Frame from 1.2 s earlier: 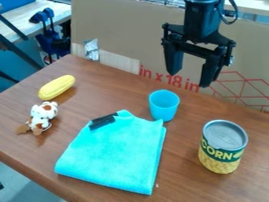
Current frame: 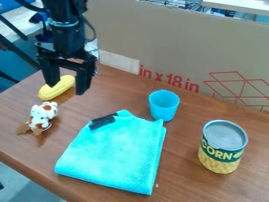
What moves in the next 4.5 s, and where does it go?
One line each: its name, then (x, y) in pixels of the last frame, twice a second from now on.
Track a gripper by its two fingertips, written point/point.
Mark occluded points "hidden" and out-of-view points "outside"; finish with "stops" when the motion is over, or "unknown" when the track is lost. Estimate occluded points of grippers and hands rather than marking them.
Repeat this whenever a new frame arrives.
white and brown plush toy: (41, 117) (41, 117) (41, 117) (40, 118) (41, 119) (53, 106) (74, 92) (97, 92) (103, 99) (108, 105)
black robot gripper: (52, 87)/(79, 95) (40, 88)/(62, 97) (40, 100)/(61, 108) (35, 112)/(55, 119) (35, 119)/(52, 125) (50, 107)/(64, 112) (72, 93)/(86, 99) (94, 91)/(108, 96) (96, 87)/(114, 90) (97, 83)/(119, 85)

